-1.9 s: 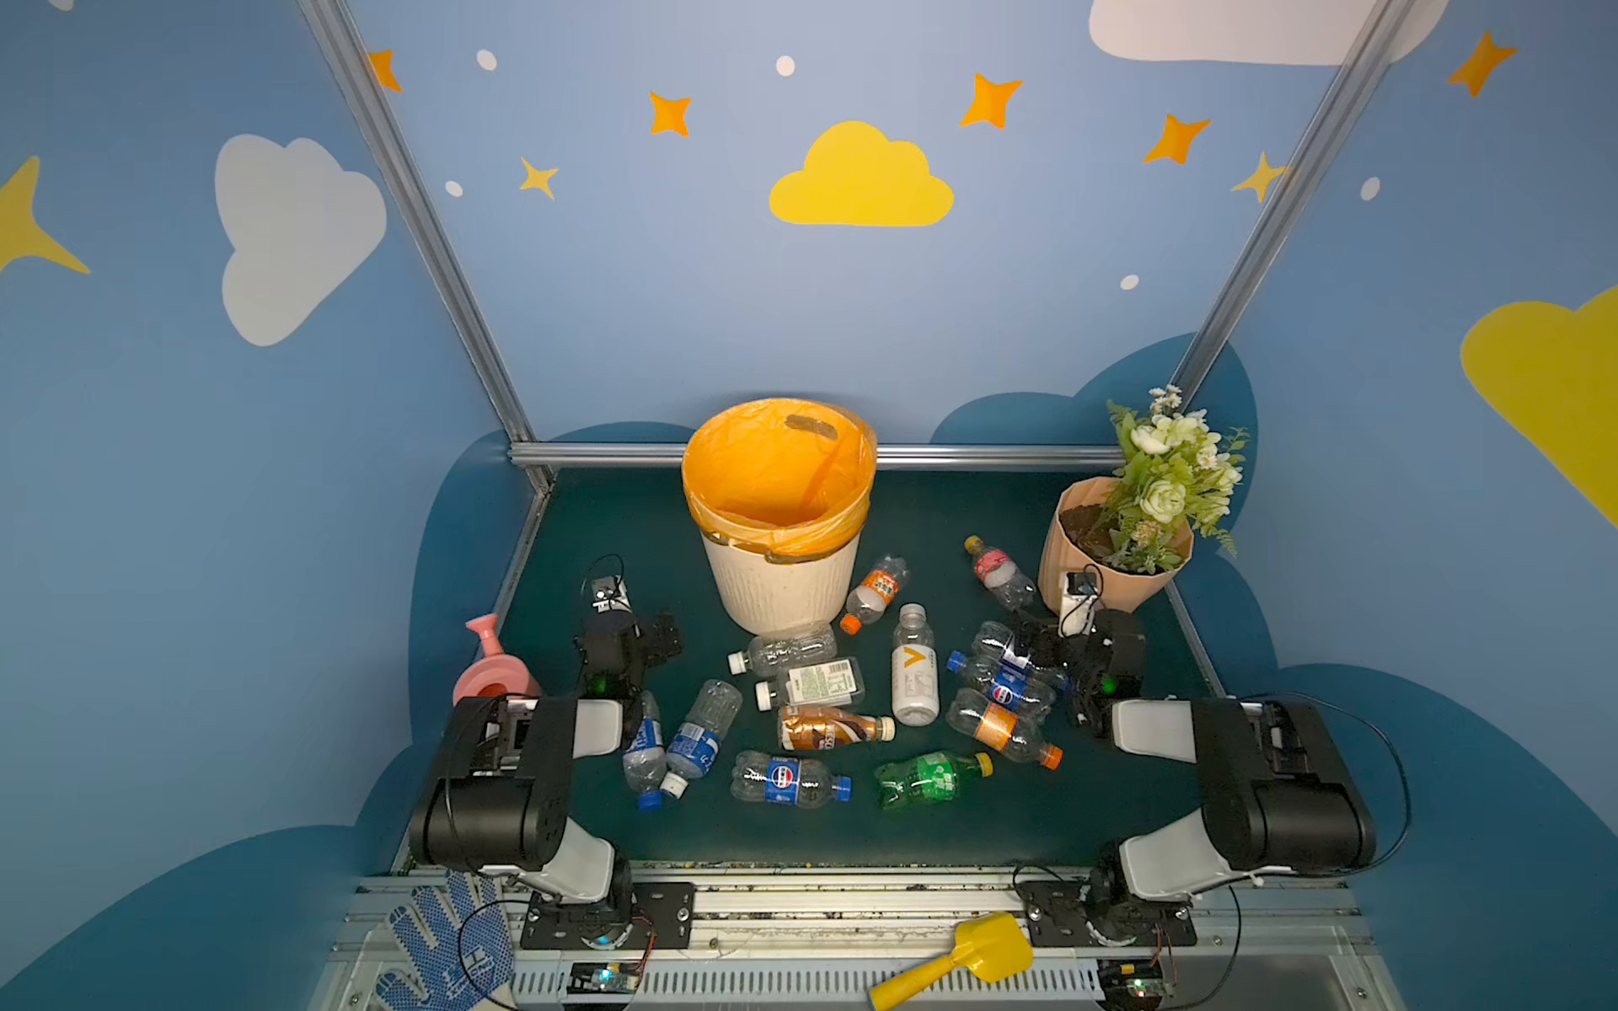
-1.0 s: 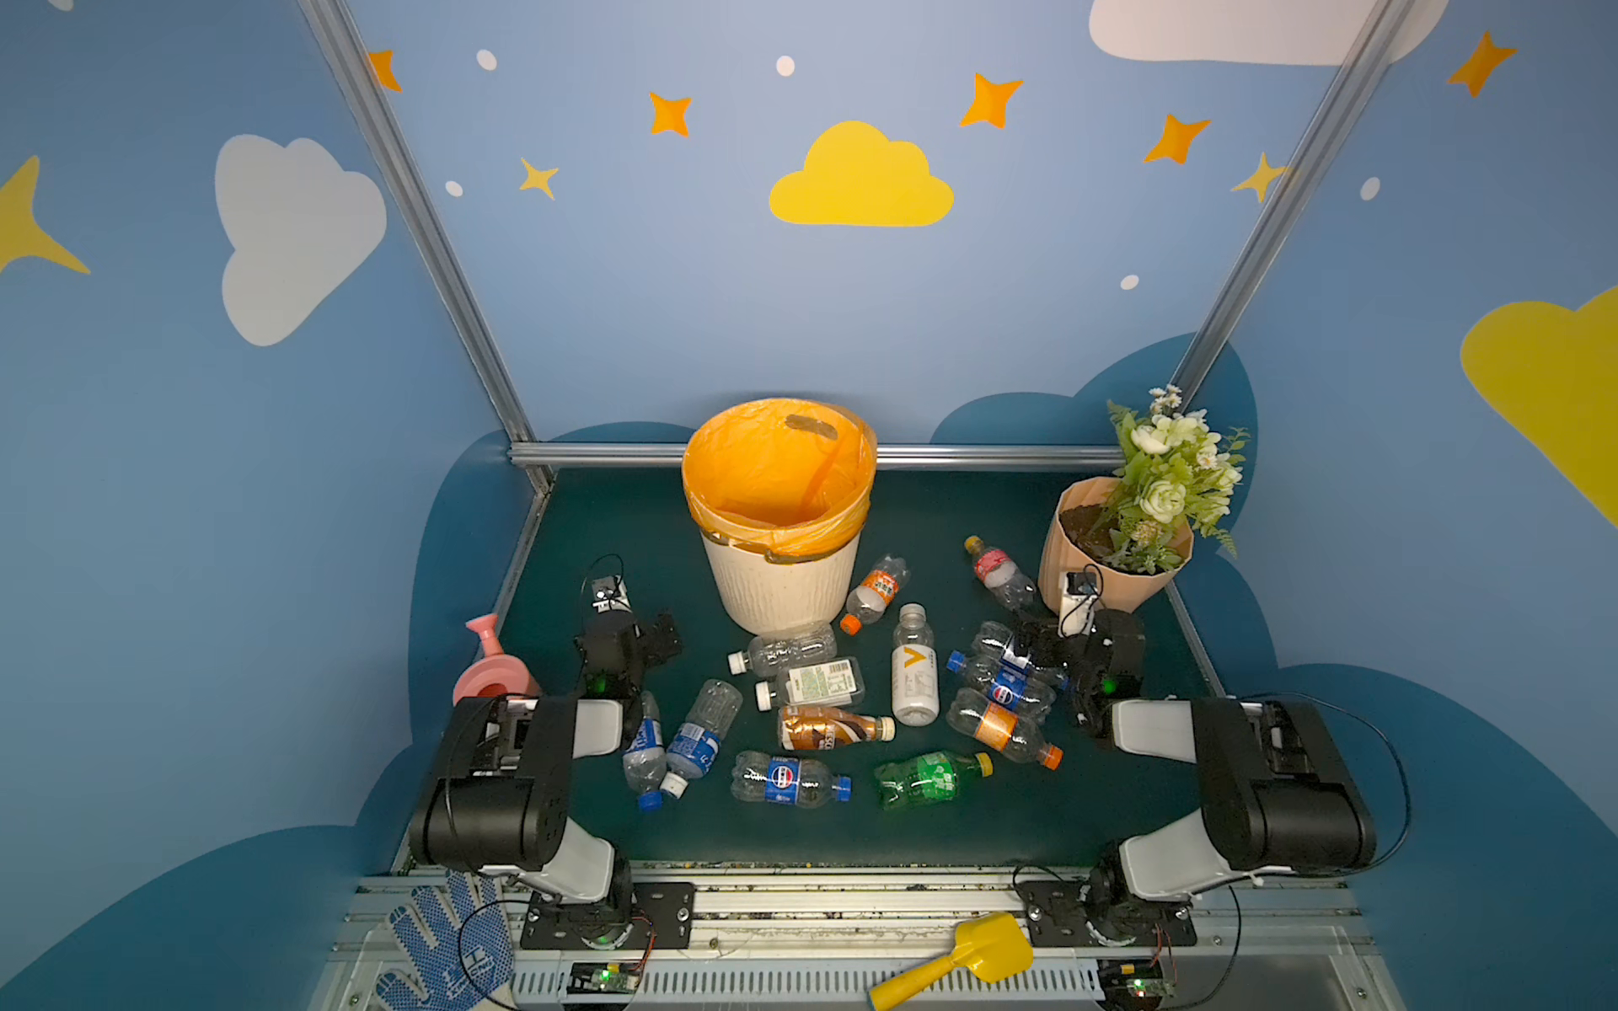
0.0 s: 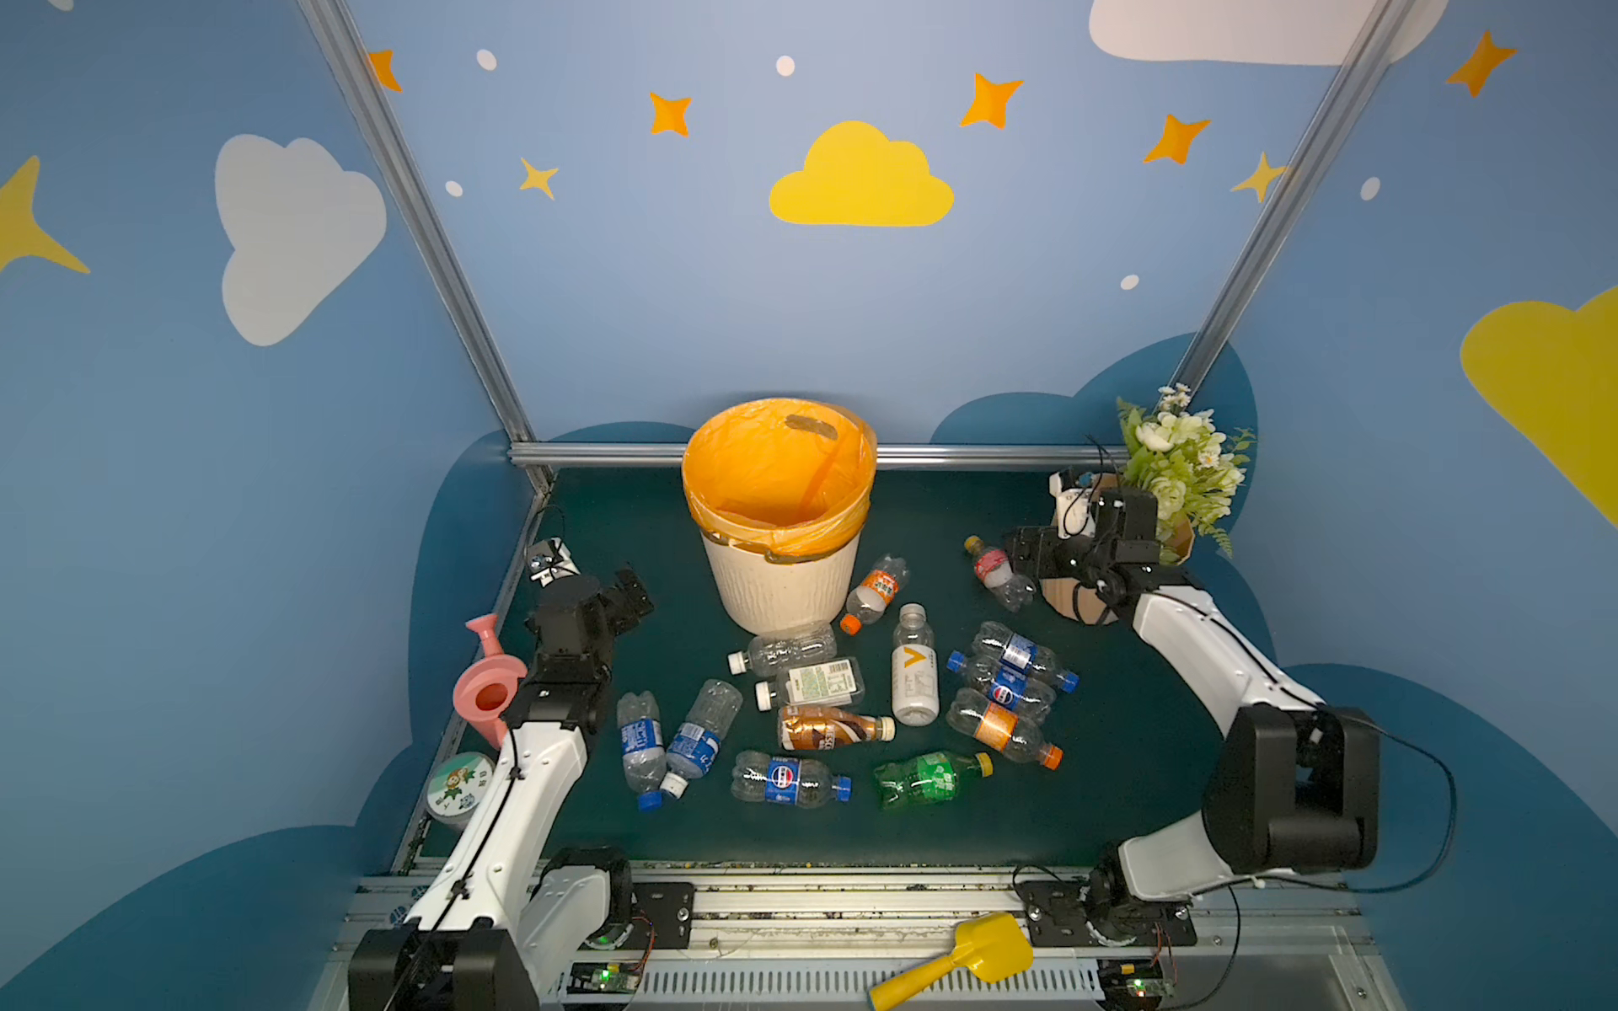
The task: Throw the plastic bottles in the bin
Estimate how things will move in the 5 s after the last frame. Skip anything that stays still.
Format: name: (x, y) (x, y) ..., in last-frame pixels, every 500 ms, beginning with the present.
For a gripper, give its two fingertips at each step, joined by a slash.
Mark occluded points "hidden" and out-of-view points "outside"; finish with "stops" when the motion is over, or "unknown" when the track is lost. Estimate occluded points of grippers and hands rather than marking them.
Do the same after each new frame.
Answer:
red-label bottle with yellow cap: (1001, 574) (1001, 574) (993, 574) (987, 561) (995, 473) (875, 420) hidden hidden hidden hidden hidden
left gripper: (627, 566)/(650, 607) (625, 583)/(648, 620) (622, 591)/(645, 627) (618, 593)/(641, 628) (611, 604)/(636, 639) (604, 618)/(630, 652) (605, 628)/(629, 661) (629, 686)/(664, 693) (624, 734)/(668, 734) (632, 743)/(678, 735) (631, 721)/(676, 711)
right gripper: (1009, 531)/(1011, 569) (983, 536)/(989, 570) (966, 545)/(989, 574) (968, 545)/(1001, 569) (980, 481)/(986, 519) (858, 432)/(872, 472) (851, 427)/(878, 468) (937, 495)/(960, 533) (978, 539)/(990, 577) (990, 550)/(998, 588) (991, 551)/(999, 589)

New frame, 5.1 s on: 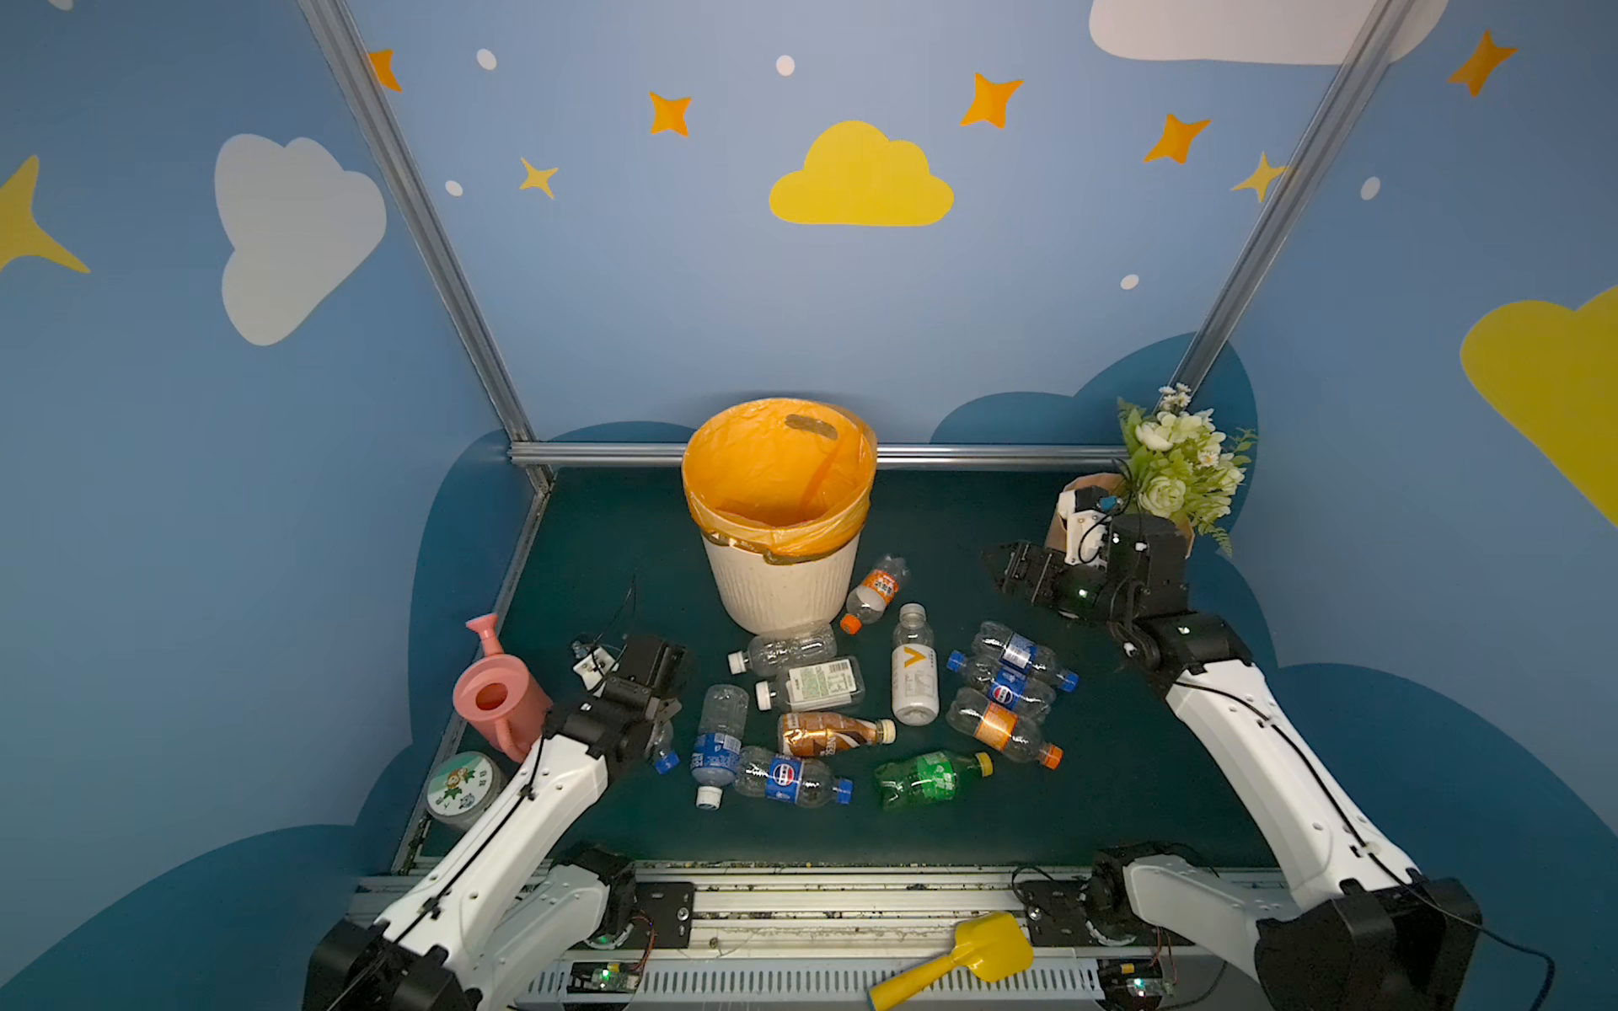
water bottle with blue cap: (645, 710) (571, 493) (684, 432) (774, 516) hidden hidden hidden hidden hidden hidden hidden
white-label bottle with yellow mark: (915, 667) (915, 667) (915, 667) (915, 667) (915, 667) (915, 667) (915, 667) (914, 661) (913, 655) (980, 545) hidden
left gripper: (630, 715)/(675, 705) (587, 477)/(629, 541) (717, 385)/(732, 455) (780, 443)/(785, 505) (671, 502)/(693, 572) (614, 553)/(651, 613) (607, 571)/(642, 624) (604, 571)/(641, 627) (602, 571)/(640, 629) (604, 571)/(642, 627) (626, 574)/(659, 629)
right gripper: (991, 551)/(999, 589) (993, 557)/(1003, 595) (1007, 568)/(1009, 606) (1020, 572)/(1012, 615) (988, 579)/(982, 622) (922, 600)/(930, 638) (897, 629)/(938, 654) (895, 629)/(935, 652) (892, 629)/(933, 650) (954, 545)/(986, 586) (951, 489)/(985, 537)

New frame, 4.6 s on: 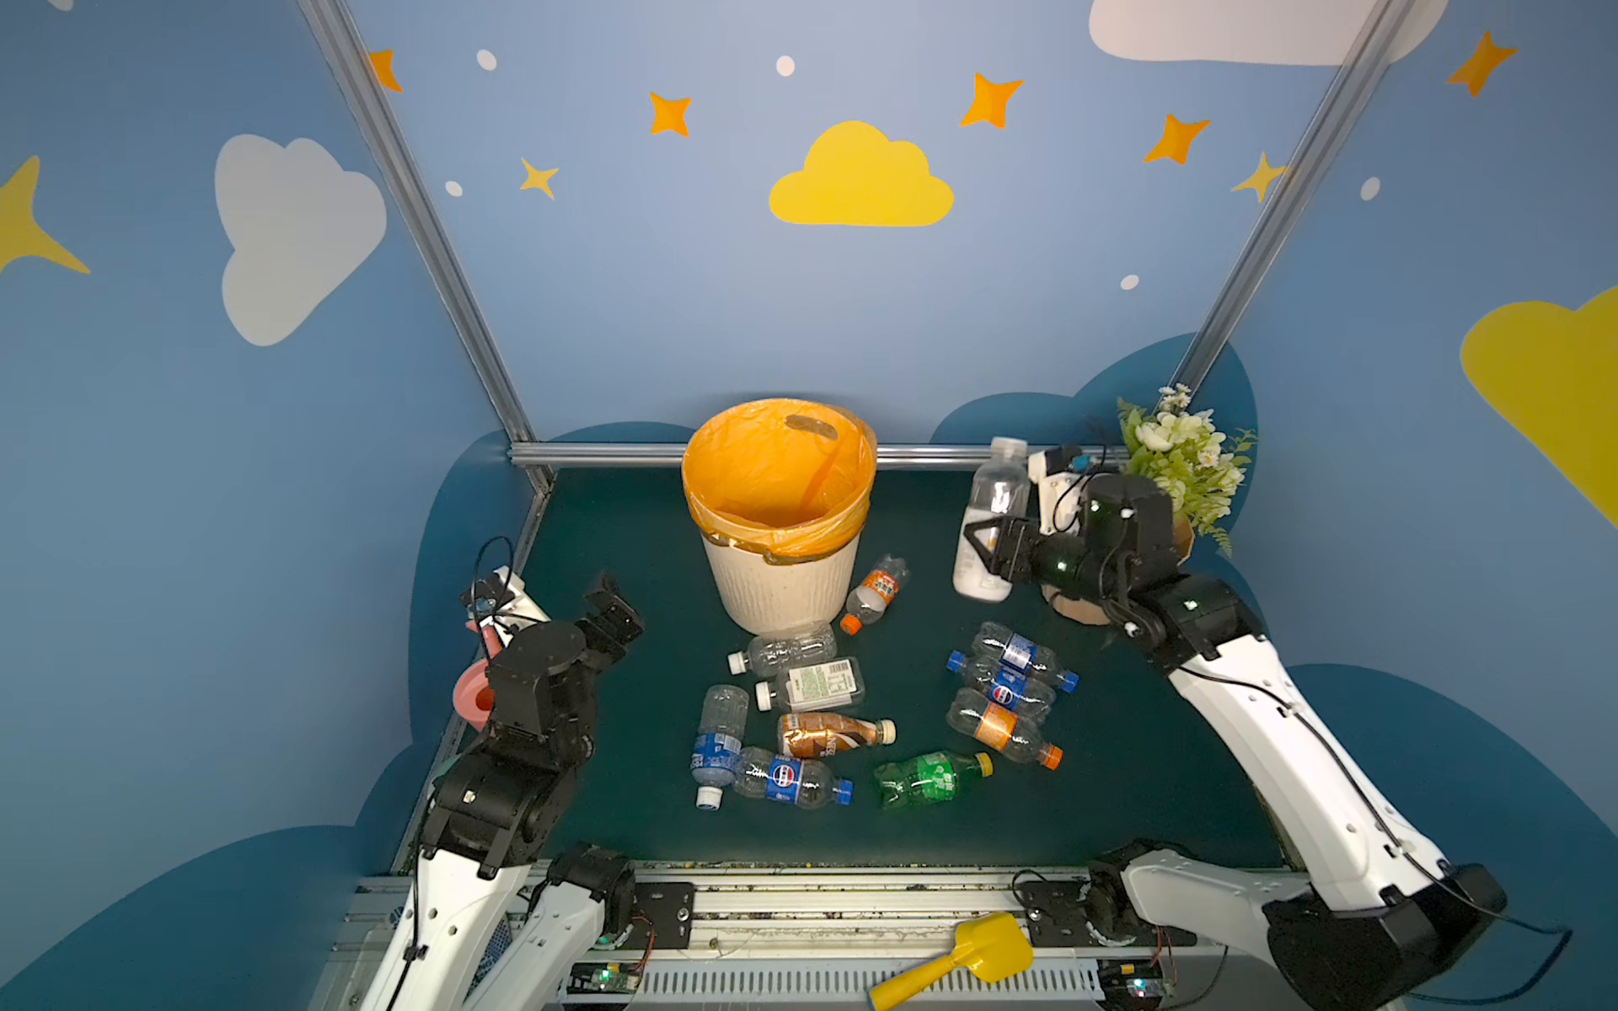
blue-label bottle with white cap: (718, 741) (718, 741) (718, 741) (719, 741) (722, 742) (724, 743) (707, 723) (675, 691) (665, 648) (742, 566) (802, 503)
left gripper: (604, 571)/(642, 627) (632, 574)/(663, 629) (659, 578)/(684, 631) (677, 611)/(705, 652) (689, 665)/(725, 686) (701, 719)/(745, 719) (688, 721)/(735, 714) (658, 688)/(704, 682) (651, 638)/(692, 639) (730, 517)/(751, 548) (773, 433)/(780, 492)
right gripper: (966, 528)/(996, 574) (948, 479)/(982, 527) (930, 429)/(969, 481) (935, 437)/(970, 487) (956, 482)/(982, 529) (978, 528)/(994, 570) (986, 547)/(999, 587) (986, 548)/(999, 588) (988, 552)/(1000, 592) (995, 567)/(1009, 607) (1007, 581)/(1017, 622)

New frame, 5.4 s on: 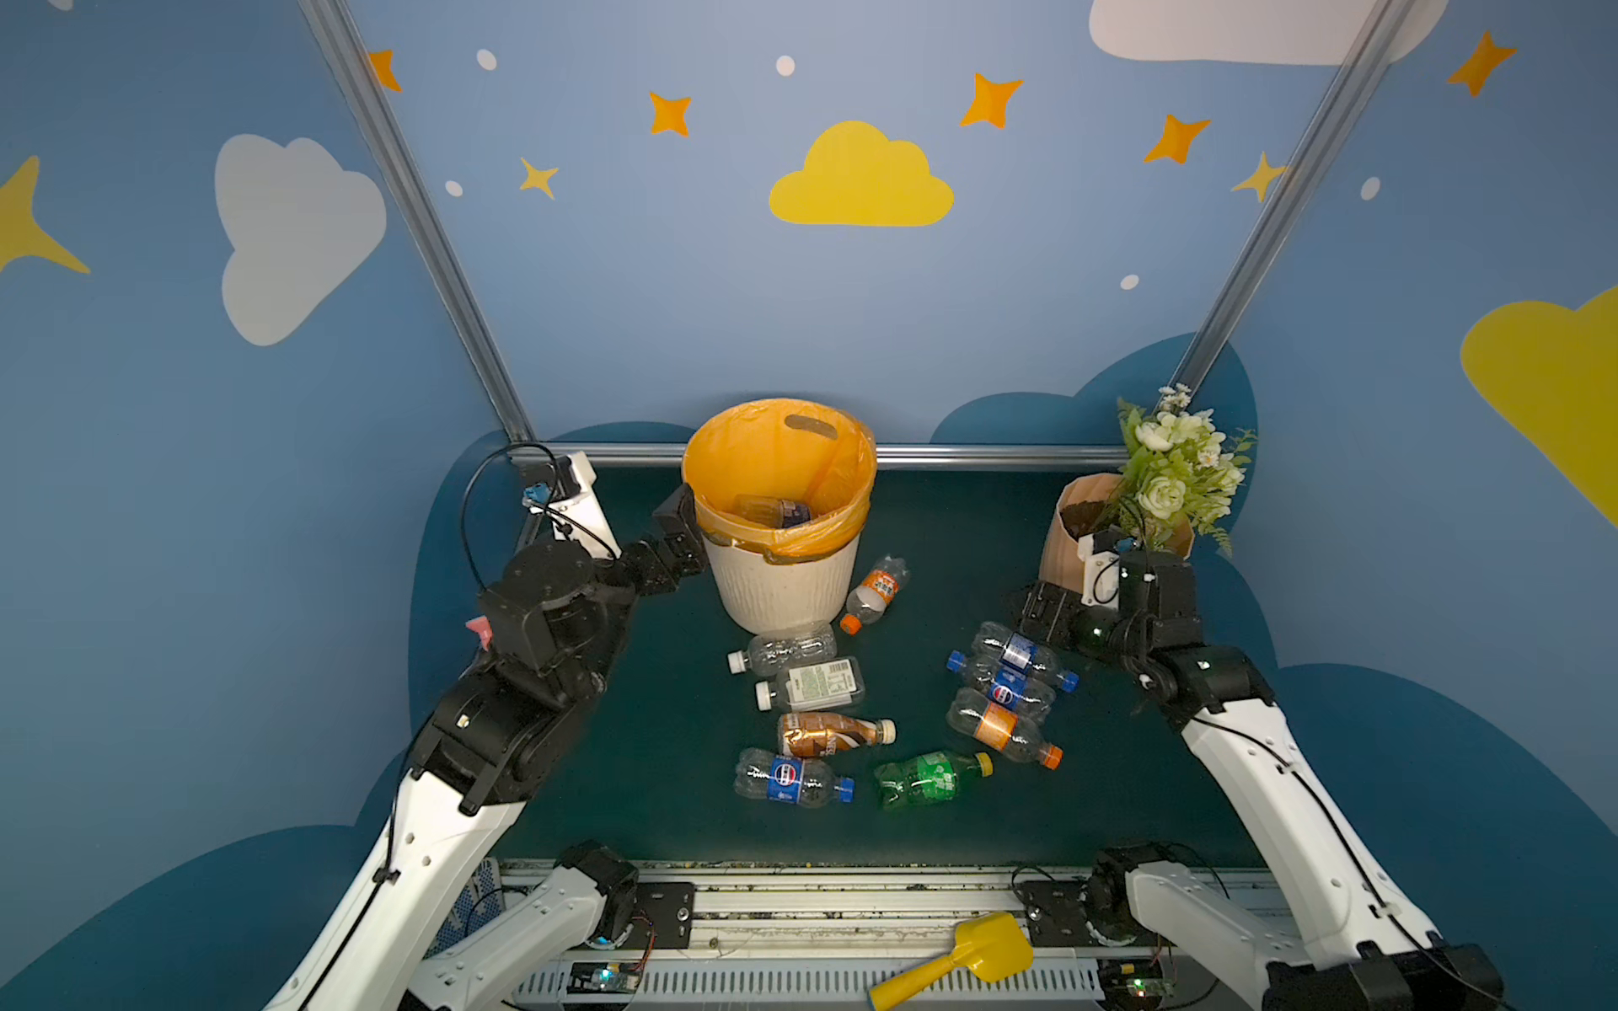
dark-blue-label bottle with blue cap: (1021, 655) (1021, 655) (1021, 655) (1021, 654) (1021, 653) (1021, 649) (1024, 620) (1029, 515) (913, 412) (832, 477) (799, 513)
left gripper: (688, 488)/(705, 561) (689, 548)/(707, 612) (671, 559)/(692, 619) (663, 560)/(686, 621) (658, 563)/(683, 624) (653, 567)/(679, 627) (644, 573)/(672, 632) (642, 603)/(670, 650) (642, 634)/(670, 675) (647, 631)/(673, 675) (655, 624)/(678, 675)
right gripper: (1029, 589)/(1019, 632) (1016, 614)/(1012, 656) (1012, 627)/(1020, 667) (1013, 633)/(1028, 665) (1003, 635)/(1033, 652) (997, 635)/(1038, 639) (1003, 612)/(1043, 617) (1013, 500)/(1026, 544) (890, 399)/(925, 450) (916, 413)/(951, 472) (943, 495)/(971, 546)

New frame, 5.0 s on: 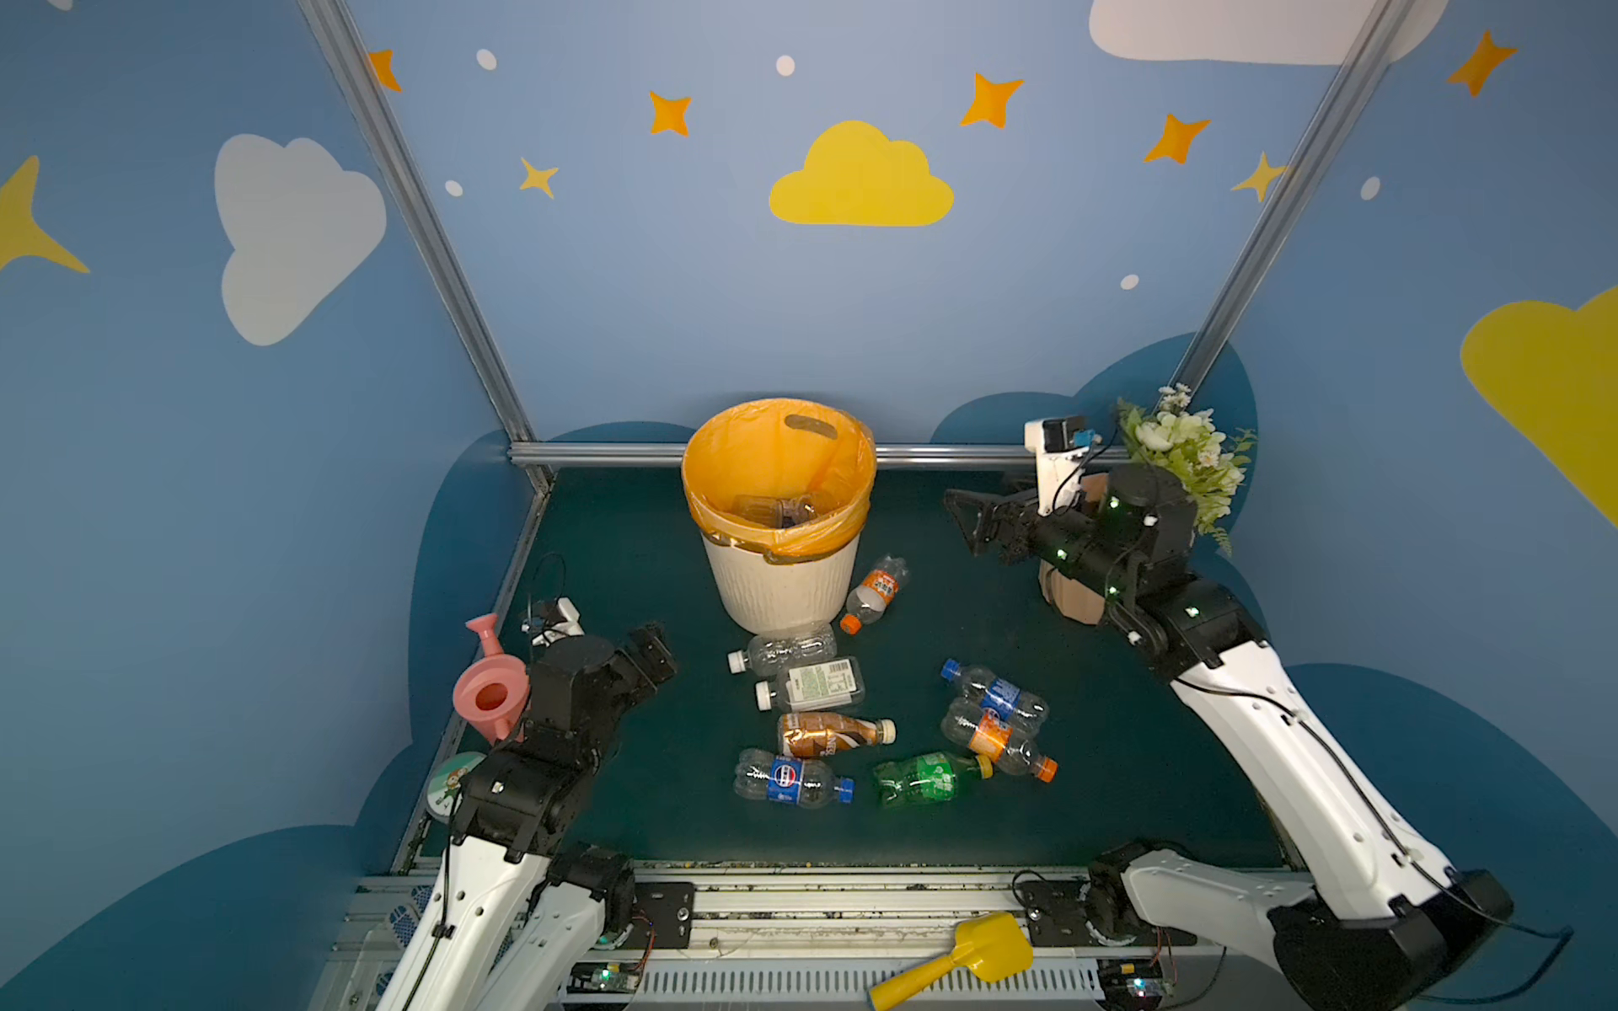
green bottle with yellow cap: (930, 778) (930, 778) (930, 778) (930, 778) (929, 777) (920, 771) (928, 693) (804, 548) (772, 437) (768, 461) (771, 518)
left gripper: (655, 624)/(678, 675) (723, 624)/(733, 677) (875, 705)/(849, 753) (955, 771)/(923, 820) (940, 769)/(924, 825) (923, 761)/(941, 806) (908, 682)/(928, 736) (784, 571)/(842, 571) (794, 439)/(802, 485) (760, 456)/(763, 517) (715, 511)/(726, 579)
right gripper: (943, 495)/(971, 546) (983, 538)/(999, 584) (1042, 556)/(1039, 602) (1047, 567)/(1054, 612) (1047, 575)/(1057, 620) (1049, 579)/(1059, 624) (1054, 584)/(1052, 627) (1042, 589)/(1036, 629) stops

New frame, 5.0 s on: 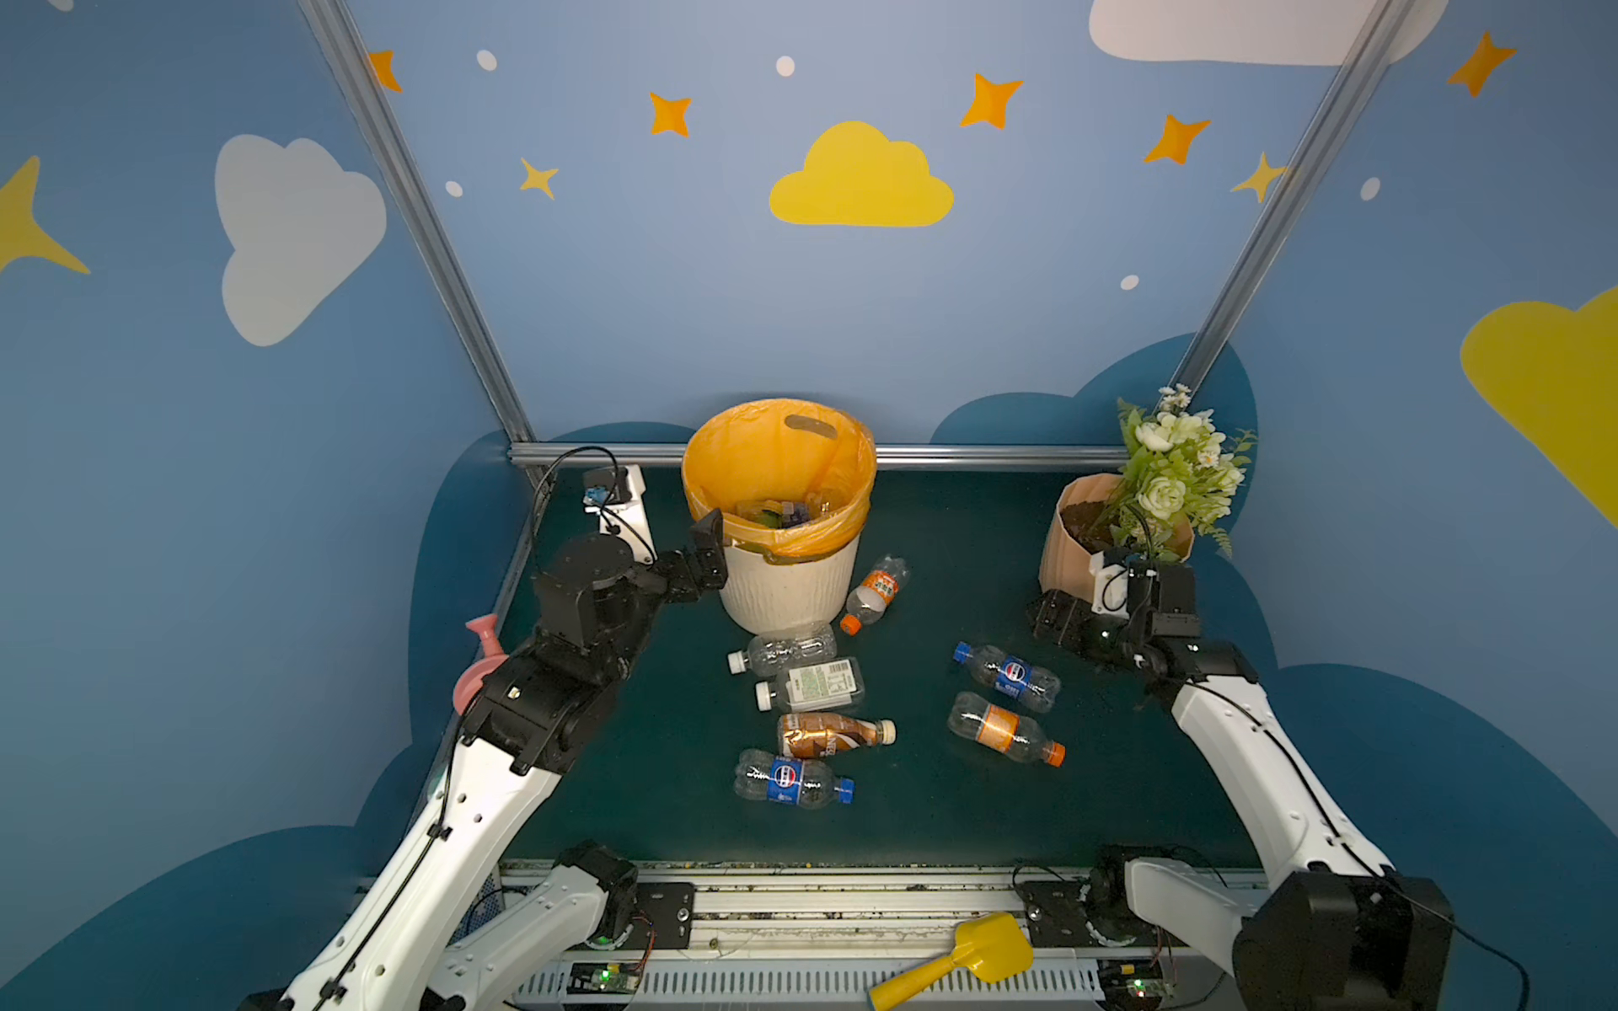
left gripper: (715, 511)/(726, 579) (695, 571)/(708, 629) (822, 657)/(806, 710) (836, 662)/(822, 717) (844, 664)/(833, 719) (845, 661)/(838, 715) stops
right gripper: (1042, 596)/(1034, 637) (1006, 602)/(1001, 645) (1001, 602)/(994, 645) (1001, 602)/(994, 645) (1001, 602)/(994, 645) (1002, 602)/(995, 645) (1005, 602)/(998, 645) stops

